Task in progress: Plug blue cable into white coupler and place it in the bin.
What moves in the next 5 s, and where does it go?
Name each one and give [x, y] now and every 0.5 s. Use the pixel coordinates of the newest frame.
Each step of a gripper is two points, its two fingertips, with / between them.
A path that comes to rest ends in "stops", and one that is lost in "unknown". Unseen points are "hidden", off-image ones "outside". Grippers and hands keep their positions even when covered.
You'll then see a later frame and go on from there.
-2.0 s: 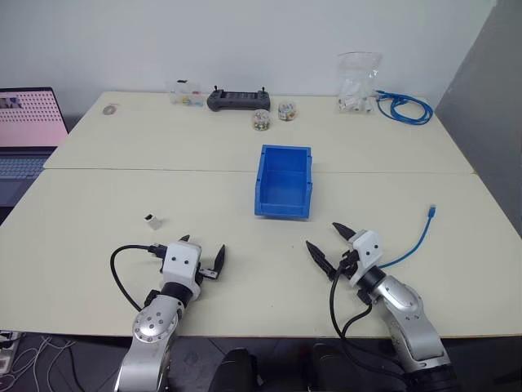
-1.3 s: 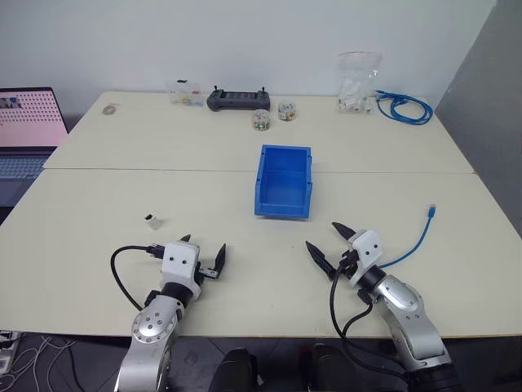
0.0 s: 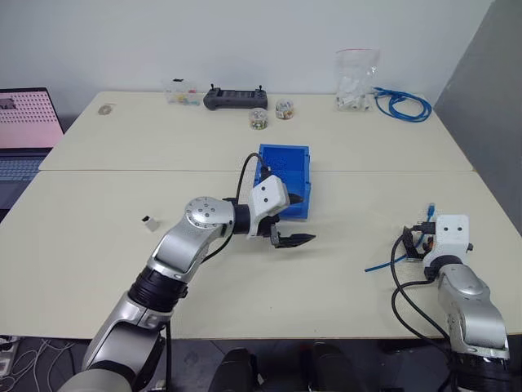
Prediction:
short blue ethernet cable: [410, 252] [410, 252] [435, 256] [400, 278] [354, 271] [332, 270] [314, 269] [314, 269] [319, 275] [345, 234] [371, 192]
left gripper: [303, 199]/[316, 236] [316, 198]/[325, 235] [311, 199]/[321, 237] [252, 246]/[263, 283] [239, 250]/[248, 287] [237, 247]/[244, 285] [240, 244]/[245, 282] [254, 262]/[254, 279] [255, 269]/[255, 275] [272, 250]/[273, 255] [288, 231]/[290, 234]
right gripper: [405, 226]/[445, 225] [420, 225]/[445, 226] [430, 221]/[436, 221] [347, 251]/[347, 247] [313, 262]/[314, 251] [304, 275]/[306, 254] [298, 283]/[302, 255] [301, 276]/[308, 249] [299, 283]/[308, 253] [297, 262]/[306, 239] [295, 241]/[305, 225]

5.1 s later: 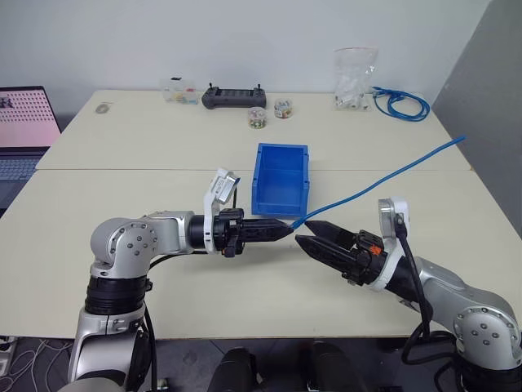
short blue ethernet cable: [376, 184] [375, 180] [380, 167] [384, 170] [376, 171] [376, 170] [375, 169] [375, 167] [376, 170] [374, 183] [347, 197]
white coupler: hidden [152, 221] [152, 221] [152, 221] [152, 221] hidden hidden hidden hidden [258, 250] [275, 269]
left gripper: [291, 227]/[294, 230] [291, 228]/[292, 232] [289, 228]/[292, 233] [267, 220]/[276, 229] [190, 225]/[223, 227] [173, 222]/[201, 223] [157, 220]/[178, 218] [144, 218]/[160, 215] [168, 226]/[177, 225] [257, 247]/[266, 257] [276, 263]/[279, 278]
right gripper: [294, 237]/[304, 222] [288, 228]/[293, 218] [289, 222]/[292, 218] [289, 219]/[292, 215] [294, 218]/[297, 214] [295, 217]/[298, 213] [296, 217]/[299, 213] [296, 216]/[299, 212] [297, 220]/[301, 216] [301, 238]/[304, 233] [288, 250]/[291, 243]

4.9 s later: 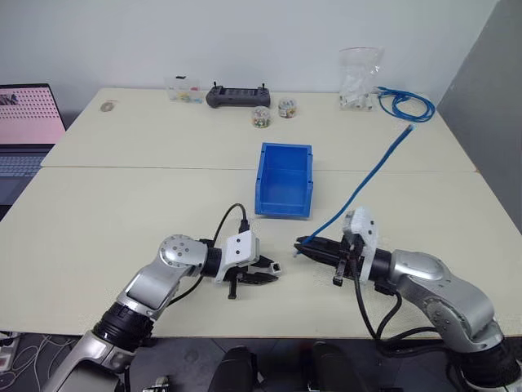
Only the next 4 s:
short blue ethernet cable: [360, 188] [315, 222] [304, 236] [296, 243] [287, 244] [287, 244] [308, 218] [358, 114] [294, 109]
white coupler: [275, 269] [276, 270] [275, 270] [274, 271] [274, 271] [274, 273] [277, 259] [286, 188] [285, 167]
left gripper: [276, 263]/[279, 278] [277, 264]/[279, 278] [276, 264]/[278, 278] [275, 264]/[278, 279] [275, 265]/[278, 279] [275, 265]/[277, 281] [266, 248]/[272, 270] [230, 182]/[252, 212] [227, 171]/[250, 200]
right gripper: [294, 245]/[297, 238] [276, 260]/[278, 253] [273, 263]/[274, 256] [270, 267]/[272, 259] [269, 269]/[270, 262] [270, 271]/[271, 263] [276, 253]/[277, 246] [296, 174]/[301, 167] [321, 147]/[338, 136]

